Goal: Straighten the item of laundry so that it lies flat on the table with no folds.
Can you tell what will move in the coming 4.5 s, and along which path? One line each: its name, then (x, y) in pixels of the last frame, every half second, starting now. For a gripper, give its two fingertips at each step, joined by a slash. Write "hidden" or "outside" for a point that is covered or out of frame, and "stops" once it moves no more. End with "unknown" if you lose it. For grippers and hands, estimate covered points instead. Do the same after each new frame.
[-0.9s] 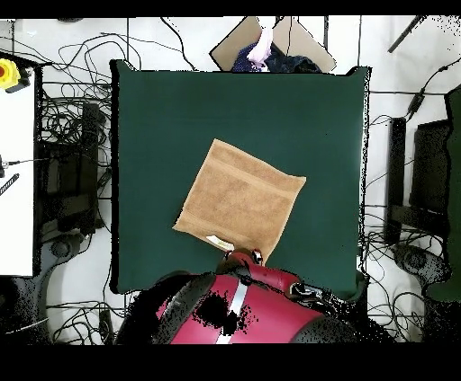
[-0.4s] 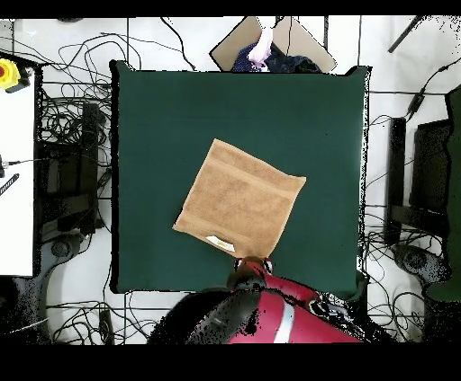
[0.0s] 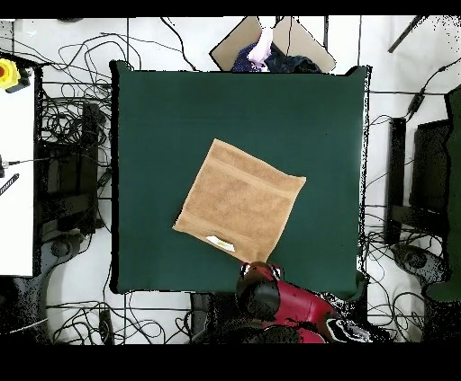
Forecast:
tan towel: (238, 203) (238, 203) (238, 203) (238, 203) (240, 206) (241, 206) (242, 208) (243, 212) stops
gripper: (253, 266)/(266, 267) (247, 260)/(259, 260) (242, 254)/(254, 254) (242, 255)/(254, 255) (251, 261)/(263, 259) (251, 261)/(262, 258) (252, 262)/(263, 259) (259, 270)/(270, 268) (263, 288)/(275, 286) (258, 282)/(270, 280)

